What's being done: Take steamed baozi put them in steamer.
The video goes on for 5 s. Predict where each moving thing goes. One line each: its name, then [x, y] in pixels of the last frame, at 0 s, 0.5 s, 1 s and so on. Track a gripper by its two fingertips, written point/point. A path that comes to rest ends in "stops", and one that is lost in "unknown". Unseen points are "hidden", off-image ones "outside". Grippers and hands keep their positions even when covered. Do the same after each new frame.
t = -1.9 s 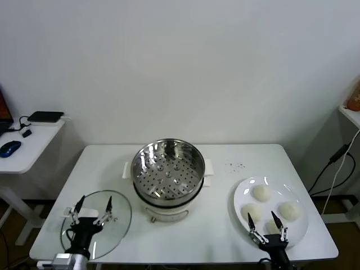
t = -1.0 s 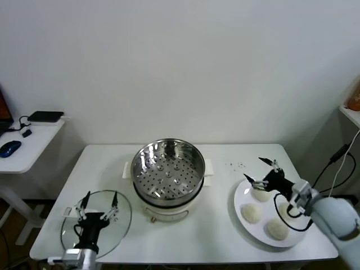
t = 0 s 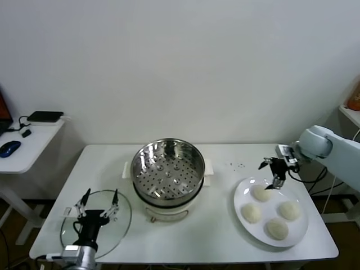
white steamed baozi: [262, 193] [262, 193] [262, 193] [262, 193] [261, 192] [260, 188] [249, 165] [222, 138] [196, 134] [173, 145] [170, 153]
robot's left gripper: [89, 187]/[115, 187] [85, 186]/[112, 187] [82, 186]/[109, 187] [81, 187]/[108, 187] [82, 187]/[108, 187] [81, 188]/[107, 188] [80, 189]/[107, 189] [81, 187]/[108, 187] [80, 187]/[107, 186] [78, 187]/[106, 187] [77, 190]/[104, 190]
robot's right gripper: [263, 169]/[269, 189] [264, 173]/[270, 191] [259, 180]/[266, 198] [260, 184]/[267, 201] [259, 184]/[265, 200] [258, 180]/[263, 195] [242, 154]/[251, 169] [213, 123]/[225, 137] [174, 127]/[190, 138] [162, 142]/[178, 151] [164, 150]/[180, 158]

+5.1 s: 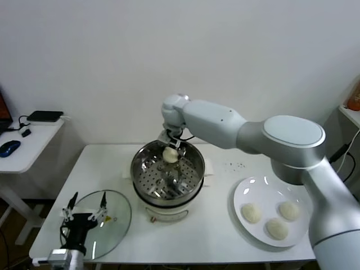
white steamed baozi: [251, 213] [251, 213] [251, 213] [251, 213] [251, 213] [251, 213] [251, 213] [251, 213] [251, 212] [250, 209] [246, 193]
robot's right gripper: [164, 151]/[180, 159] [162, 153]/[179, 162] [165, 145]/[184, 154] [208, 132]/[223, 148] [247, 160]/[258, 179] [250, 185]/[259, 205] [250, 199]/[259, 219] [249, 203]/[258, 223] [248, 203]/[257, 223] [248, 204]/[255, 220] [243, 186]/[249, 202]

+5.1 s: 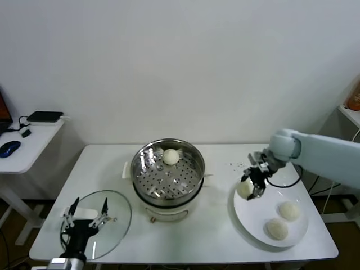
white steamed baozi: [245, 190] [223, 152] [182, 146] [157, 156] [150, 167] [149, 173] stops
robot's left gripper: [78, 196]/[105, 196] [81, 193]/[109, 193] [80, 192]/[107, 192] [78, 194]/[106, 194] [78, 194]/[106, 195] [77, 192]/[105, 192] [79, 191]/[107, 191] [82, 186]/[110, 187] [84, 186]/[112, 187] [85, 188]/[113, 190] [88, 190]/[116, 192]
robot's right gripper: [242, 179]/[248, 195] [218, 142]/[222, 159] [175, 136]/[179, 152] [152, 150]/[156, 166] [148, 160]/[152, 176] [148, 163]/[152, 181] [154, 155]/[159, 173] [197, 146]/[206, 165] [250, 169]/[262, 190] [268, 195]/[280, 217] [274, 209]/[287, 231]

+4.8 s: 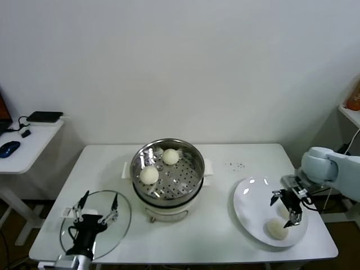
white steamed baozi: [277, 228] [277, 228] [277, 228] [277, 228] [274, 222] [264, 206] [255, 191] [233, 165] [192, 152] [166, 167] [167, 175]
robot's left gripper: [88, 189]/[116, 191] [88, 190]/[116, 193] [89, 191]/[116, 194] [89, 192]/[116, 194] [89, 192]/[116, 195] [89, 192]/[116, 195] [89, 193]/[116, 196] [87, 193]/[115, 195] [85, 193]/[113, 195] [82, 193]/[110, 195] [82, 194]/[110, 195]
robot's right gripper: [272, 205]/[285, 227] [275, 212]/[287, 235] [273, 215]/[285, 238] [273, 217]/[285, 239] [273, 218]/[284, 239] [273, 220]/[282, 237] [261, 200]/[271, 217] [228, 157]/[240, 171] [185, 146]/[201, 157] [159, 164]/[177, 169] [158, 180]/[176, 182]

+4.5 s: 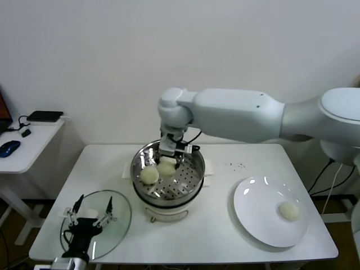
white steamed baozi: [166, 167] [167, 175] [167, 182] [168, 190] stops
robot's left gripper: [82, 193]/[110, 195] [82, 194]/[110, 195] [82, 194]/[110, 195] [83, 194]/[111, 195] [83, 193]/[111, 194] [86, 190]/[114, 191] [92, 188]/[119, 190] [93, 189]/[120, 191] [95, 190]/[122, 193] stops
robot's right gripper: [159, 164]/[177, 169] [158, 180]/[176, 182] [160, 187]/[178, 189] [158, 190]/[181, 191] [158, 179]/[181, 179] [174, 153]/[197, 161] [241, 144]/[254, 162] [281, 172]/[290, 193] [293, 192]/[304, 213] [289, 197]/[300, 218] [287, 200]/[297, 220]

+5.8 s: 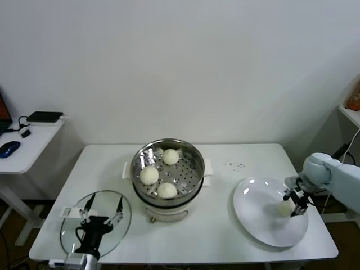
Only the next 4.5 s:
white steamed baozi: [287, 208] [260, 177] [233, 145] [194, 139] [181, 155] [183, 166] [185, 171] stops
robot's right gripper: [285, 202]/[292, 216] [272, 179]/[277, 194] [241, 139]/[243, 153] [196, 129]/[198, 143] [180, 148]/[184, 161] [184, 160]/[187, 173] [186, 164]/[191, 178] [184, 161]/[189, 179] [181, 151]/[185, 169] [188, 136]/[190, 156]

